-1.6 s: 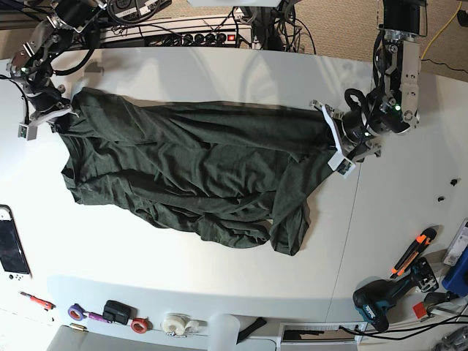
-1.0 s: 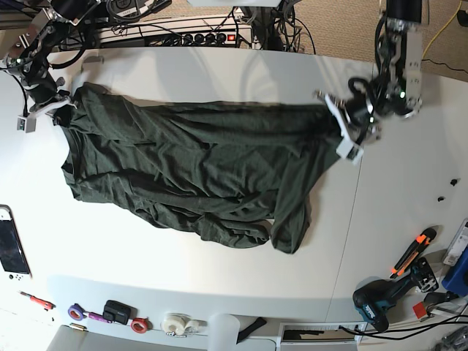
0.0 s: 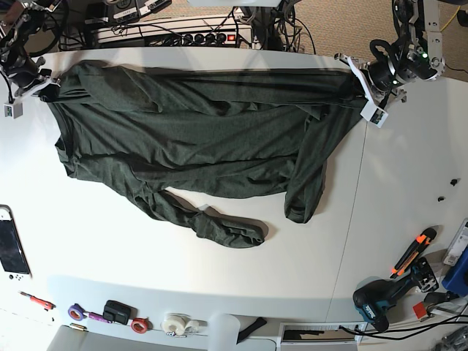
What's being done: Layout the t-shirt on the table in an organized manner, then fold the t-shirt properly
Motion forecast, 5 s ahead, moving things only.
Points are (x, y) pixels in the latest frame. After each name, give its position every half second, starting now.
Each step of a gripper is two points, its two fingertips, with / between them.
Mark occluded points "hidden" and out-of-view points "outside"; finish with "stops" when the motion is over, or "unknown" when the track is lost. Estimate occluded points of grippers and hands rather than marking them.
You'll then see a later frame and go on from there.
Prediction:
robot's left gripper: (347, 97)/(347, 97) (351, 105)/(345, 102) (352, 106)/(346, 103) (352, 106)/(345, 103) (351, 106)/(345, 103) (351, 106)/(345, 103) (350, 106)/(343, 103) (350, 106)/(343, 103) (350, 115)/(344, 112) (355, 165)/(340, 158) (325, 201)/(311, 195)
robot's right gripper: (57, 90)/(57, 89) (60, 89)/(56, 88) (39, 109)/(32, 108) (58, 139)/(53, 138) (102, 102)/(102, 102) (110, 75)/(110, 75) (102, 94)/(102, 94) (104, 100)/(103, 100) (80, 131)/(79, 131) (80, 133)/(78, 133) (88, 163)/(87, 163)

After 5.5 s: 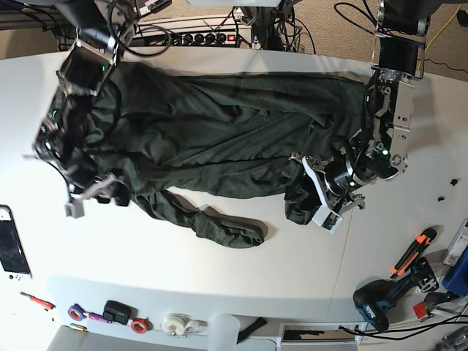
dark green long-sleeved t-shirt: (205, 138) (205, 139) (204, 141) (204, 142) (208, 144) (213, 146) (218, 148) stops
robot's left gripper: (304, 210)/(290, 202) (305, 210)/(292, 202) (299, 204)/(286, 197) (296, 215)/(283, 209) (295, 203)/(289, 200) (341, 216)/(340, 215) (354, 219)/(352, 219) (356, 227)/(355, 227) (356, 225)/(355, 224) (359, 224)/(350, 222) (352, 224)/(342, 221)
robot's right gripper: (131, 197)/(115, 196) (145, 196)/(139, 196) (133, 206)/(132, 206) (133, 206)/(133, 206) (133, 206)/(132, 206) (130, 213)/(129, 213) (125, 218)/(125, 218) (125, 218)/(124, 218) (126, 227)/(114, 224) (87, 233)/(77, 227) (80, 164)/(72, 160)

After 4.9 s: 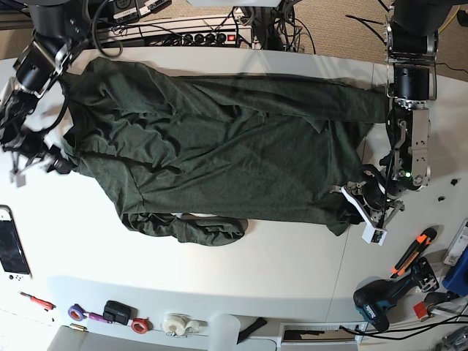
robot's left gripper: (353, 224)/(343, 221) (352, 223)/(342, 221) (352, 223)/(342, 221) (352, 220)/(341, 218) (351, 220)/(341, 218) (350, 221)/(340, 219) (350, 221)/(340, 219) (367, 228)/(348, 226) (361, 219)/(345, 221) (349, 220)/(333, 221) (343, 220)/(342, 220)
robot's right gripper: (73, 172)/(65, 167) (101, 169)/(90, 169) (106, 175)/(94, 177) (87, 210)/(78, 207) (120, 196)/(109, 194) (123, 199)/(113, 197) (135, 201)/(128, 199) stops

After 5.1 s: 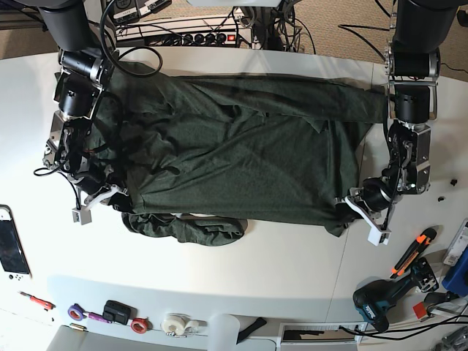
dark green long-sleeved t-shirt: (219, 151) (219, 147) (219, 140) (219, 136) (219, 133) (218, 130) stops
robot's left gripper: (344, 222)/(342, 222) (352, 239)/(352, 239) (366, 203)/(366, 203) (383, 180)/(383, 180) (381, 172)/(380, 172) (382, 161)/(377, 163) (412, 183)/(407, 185) (426, 207)/(421, 208) stops
robot's right gripper: (132, 203)/(131, 203) (127, 216)/(126, 215) (130, 185)/(128, 185) (129, 157)/(127, 157) (119, 155)/(118, 156) (123, 153)/(114, 154) (117, 188)/(106, 189) (147, 204)/(130, 208) (179, 194)/(161, 200) (170, 204)/(167, 205) (170, 210)/(168, 212)

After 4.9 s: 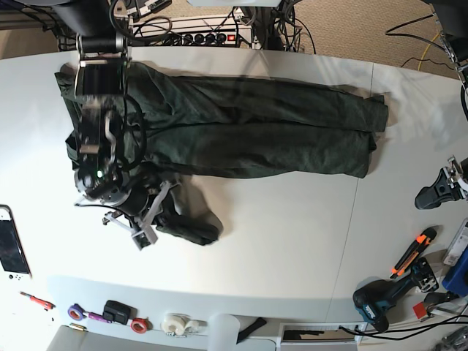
robot's left gripper: (427, 208)/(421, 209) (427, 208)/(421, 209) (374, 206)/(370, 207) (280, 175)/(274, 170) (194, 150)/(187, 136) (191, 158)/(179, 138) (179, 139)/(175, 131) (174, 140)/(173, 138) (165, 166)/(164, 164) (244, 222)/(242, 221) (340, 260)/(339, 259)
robot's right gripper: (168, 212)/(166, 213) (187, 155)/(184, 157) (194, 134)/(180, 145) (131, 151)/(116, 154) (88, 104)/(73, 104) (95, 110)/(80, 109) stops

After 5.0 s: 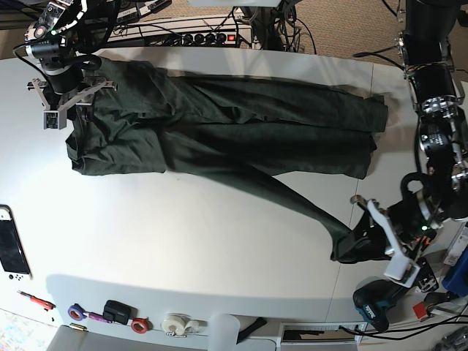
dark green long-sleeved t-shirt: (222, 129) (221, 127) (219, 125) (219, 124) (219, 124) (219, 124) (217, 124) (216, 124) (212, 124) (204, 124) (181, 123)
robot's left gripper: (340, 260)/(339, 259) (339, 213)/(337, 212) (354, 192)/(352, 190) (386, 179)/(371, 170) (410, 172)/(389, 165) (410, 150)/(396, 151) (400, 136)/(387, 140) (359, 145)/(344, 148) (337, 140)/(334, 140) (315, 142)/(314, 142) (261, 152)/(260, 151)
robot's right gripper: (95, 112)/(80, 112) (94, 114)/(80, 113) (94, 114)/(79, 113) (94, 113)/(79, 113) (84, 106)/(70, 106) (81, 109)/(67, 108) (86, 111)/(71, 110) (86, 109)/(71, 109) (86, 109)/(72, 108) (81, 112)/(66, 112) (55, 111)/(41, 108)

